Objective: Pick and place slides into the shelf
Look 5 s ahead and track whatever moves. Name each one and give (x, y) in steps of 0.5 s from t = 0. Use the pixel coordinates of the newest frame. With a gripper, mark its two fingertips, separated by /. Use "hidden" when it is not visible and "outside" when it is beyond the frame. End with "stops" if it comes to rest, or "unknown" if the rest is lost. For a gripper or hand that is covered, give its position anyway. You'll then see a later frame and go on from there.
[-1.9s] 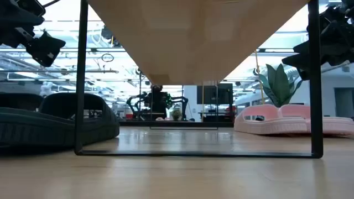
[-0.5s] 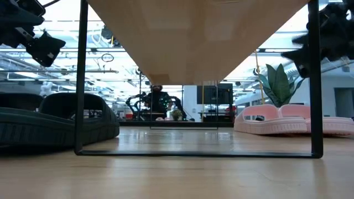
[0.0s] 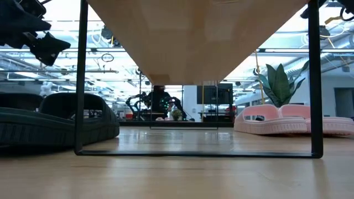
left gripper: (51, 25)/(70, 45) (58, 0)/(79, 19) outside outside outside (17, 75)/(0, 80) (22, 87)/(3, 94) (15, 70)/(2, 77) (20, 70)/(8, 67) (31, 83)/(23, 79) (32, 83)/(42, 98)
right gripper: (296, 0)/(301, 16) (290, 0)/(296, 11) (290, 0)/(296, 11) (290, 0)/(296, 10) (290, 0)/(296, 10) (290, 0)/(296, 10) (287, 2)/(293, 15) stops

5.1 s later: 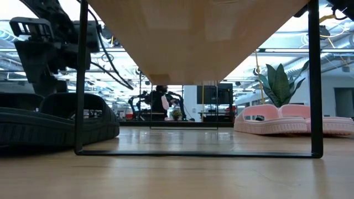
black slide sandal: (19, 117) (19, 117) (19, 117) (19, 117) (18, 117) (22, 104) (57, 31) hidden hidden hidden hidden
left gripper: (32, 83)/(45, 102) (27, 85)/(47, 104) (23, 85)/(47, 105) (20, 85)/(47, 106) (30, 98)/(43, 104) (31, 86)/(38, 88) outside outside outside outside outside
right gripper: (285, 3)/(291, 17) (285, 3)/(291, 17) (285, 3)/(291, 17) (285, 3)/(291, 17) (285, 3)/(291, 17) (285, 3)/(291, 17) (285, 3)/(291, 17) (286, 3)/(293, 17) (299, 4)/(306, 19) (299, 6)/(306, 21) (298, 6)/(305, 22)

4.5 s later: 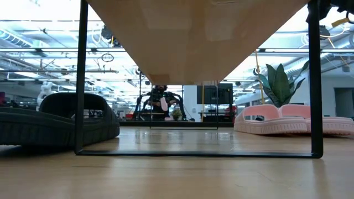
black slide sandal: hidden hidden hidden hidden hidden (207, 3) (195, 6) (191, 5) stops

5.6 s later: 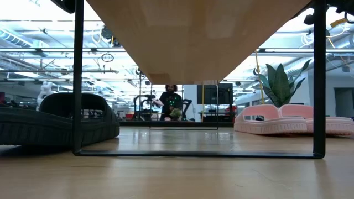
black slide sandal: (185, 4) (190, 3) hidden hidden hidden (160, 4) (160, 4) (160, 5) (160, 7) (161, 7) (163, 4)
left gripper: outside outside outside outside outside (110, 2)/(111, 8) (112, 4)/(114, 10) (113, 6)/(114, 12) (111, 8)/(113, 15) (110, 7)/(112, 14) (109, 1)/(110, 8)

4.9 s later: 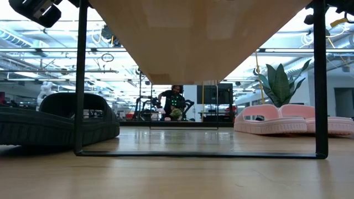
left gripper: (110, 2)/(111, 8) (103, 0)/(105, 6) (99, 0)/(101, 5) (98, 0)/(99, 4) (97, 0)/(99, 3) (92, 0)/(95, 5) (74, 0)/(84, 11) (42, 7)/(54, 17) (47, 35)/(35, 42) (64, 72)/(40, 58) (64, 84)/(58, 84)

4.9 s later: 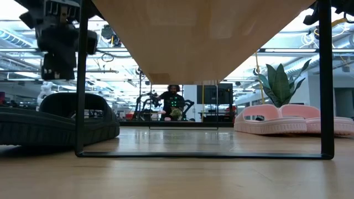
left gripper: (62, 80)/(55, 79) (71, 93)/(66, 98) (77, 93)/(77, 102) (75, 93)/(76, 103) (71, 94)/(74, 104) (73, 99)/(76, 105) (74, 102)/(76, 105) (73, 102)/(75, 105) (72, 102)/(74, 105) (69, 102)/(71, 105) (64, 102)/(67, 105)

